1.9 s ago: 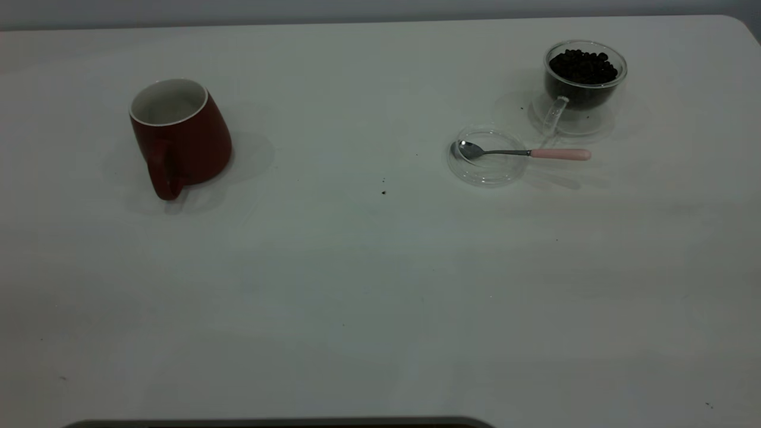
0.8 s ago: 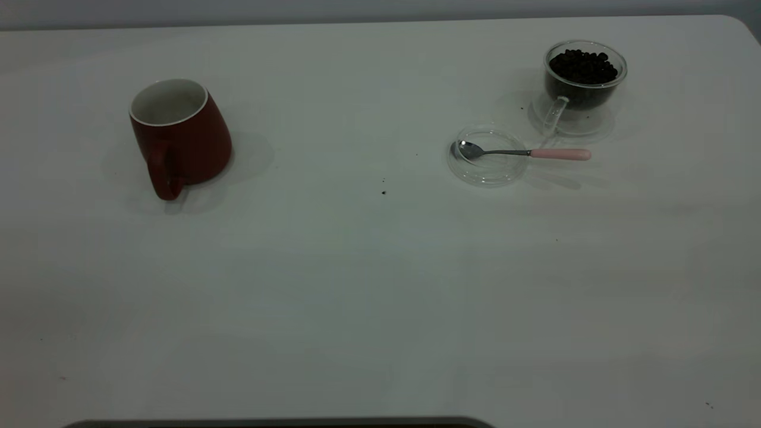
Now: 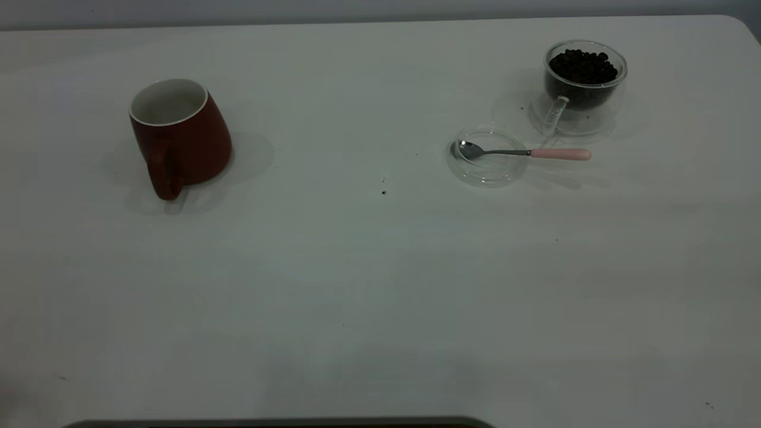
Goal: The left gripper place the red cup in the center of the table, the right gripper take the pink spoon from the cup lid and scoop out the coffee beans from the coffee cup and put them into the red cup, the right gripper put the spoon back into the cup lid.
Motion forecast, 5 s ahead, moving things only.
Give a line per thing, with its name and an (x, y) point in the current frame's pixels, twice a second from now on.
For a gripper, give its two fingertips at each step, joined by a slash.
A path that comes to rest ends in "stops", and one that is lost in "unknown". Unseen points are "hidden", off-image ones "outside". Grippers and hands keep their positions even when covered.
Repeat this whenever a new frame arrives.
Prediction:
red cup: (181, 137) (181, 137) (181, 137) (181, 137) (214, 138) (290, 139) (346, 137) stops
robot's left gripper: outside outside (25, 25)/(44, 66) (99, 106)/(98, 148) (153, 112)/(152, 154) (240, 116)/(243, 160) (295, 102)/(310, 144) (171, 38)/(206, 72) outside outside outside

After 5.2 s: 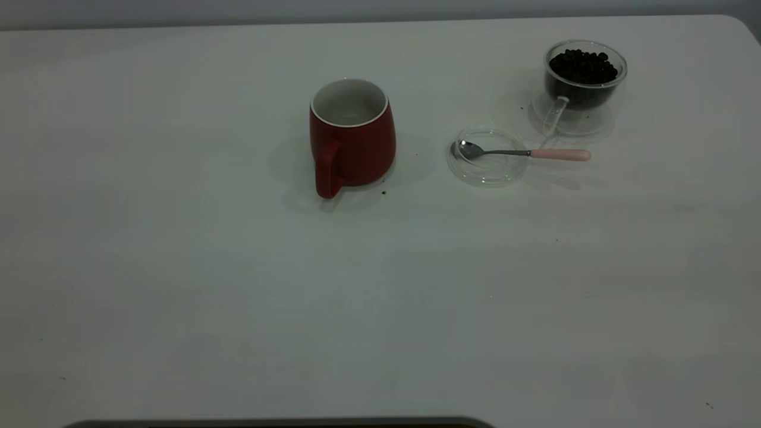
robot's right gripper: outside outside outside outside outside outside outside outside outside outside outside/(723, 18)

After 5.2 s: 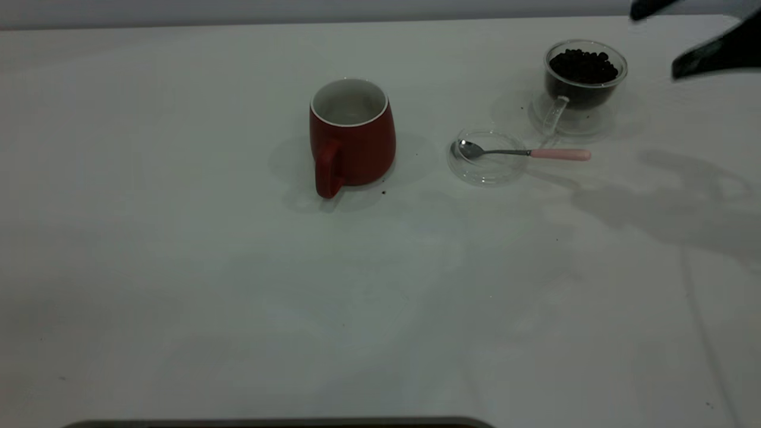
pink-handled spoon: (523, 152) (523, 152) (523, 152) (523, 152) (523, 147) (524, 135) (525, 122) (546, 82) (601, 13) (640, 40) (634, 65)
robot's right gripper: (638, 7)/(678, 62) (608, 88)/(637, 141) (594, 125)/(622, 171) (561, 131)/(586, 172) (540, 135)/(562, 171) (543, 133)/(559, 157) (549, 132)/(553, 138) (576, 71)/(581, 76) outside/(671, 1) (686, 26)/(692, 31) (668, 54)/(673, 60)

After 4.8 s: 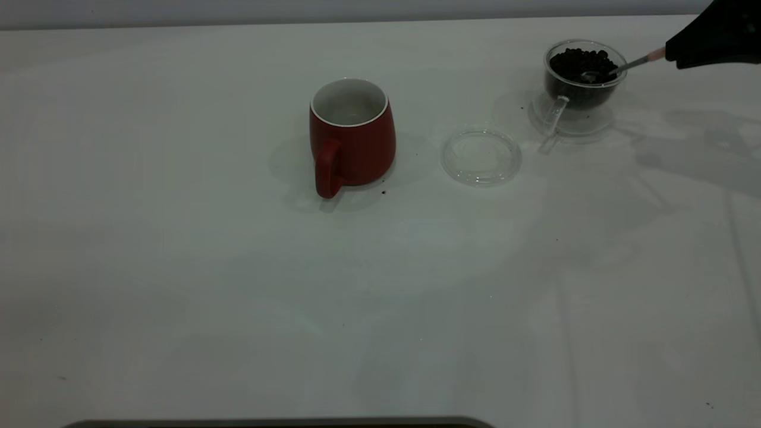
pink-handled spoon: (635, 63) (633, 68) (640, 63) (634, 66) (635, 70) (648, 60) (641, 56) (590, 56) (506, 62) (436, 66) (426, 64)
robot's right gripper: (675, 51)/(681, 56) (669, 60)/(674, 67) (681, 57)/(684, 65) (676, 63)/(678, 72) (676, 69)/(677, 78) (691, 63)/(691, 72) (698, 57)/(698, 67) (635, 58)/(636, 67) (544, 60)/(545, 69) (479, 61)/(481, 70) (462, 61)/(464, 69)

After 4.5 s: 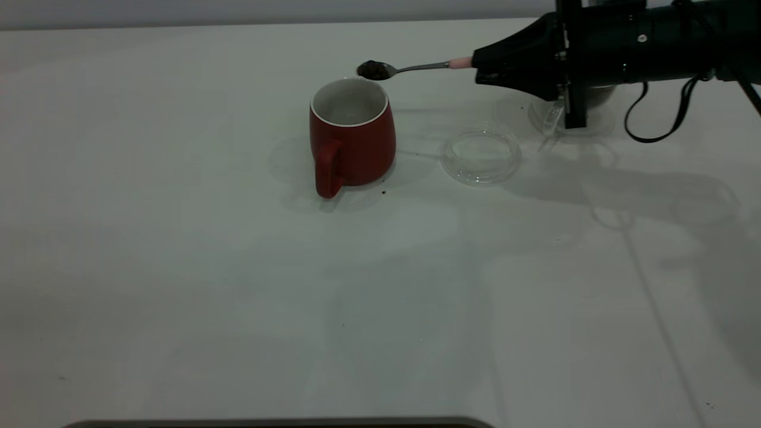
pink-handled spoon: (433, 67) (426, 64) (419, 62) (457, 79) (516, 112) (525, 141) (534, 144) (524, 144) (519, 147) stops
robot's right gripper: (477, 61)/(479, 70) (462, 61)/(464, 69) (462, 65)/(464, 68) (502, 84)/(505, 90) (563, 119)/(564, 127) (563, 139)/(565, 147) (572, 139)/(575, 146) (553, 148)/(556, 155) (553, 148)/(556, 155) (547, 135)/(558, 159) (580, 141)/(592, 173)

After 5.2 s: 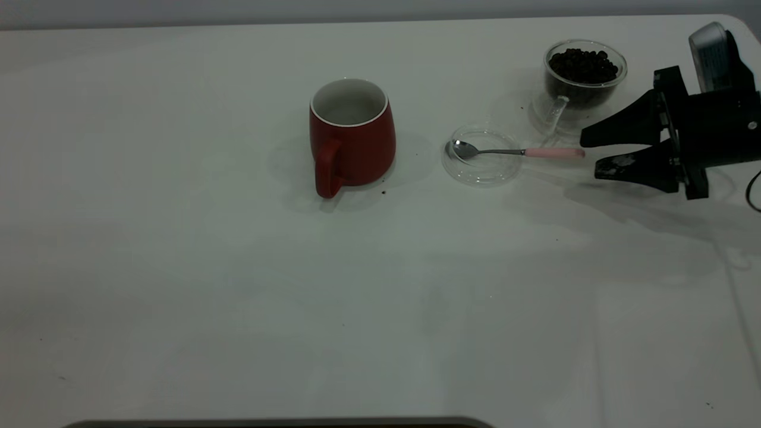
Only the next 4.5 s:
robot's right gripper: (584, 140)/(597, 170) (679, 94)/(714, 118) outside outside outside outside outside outside outside outside

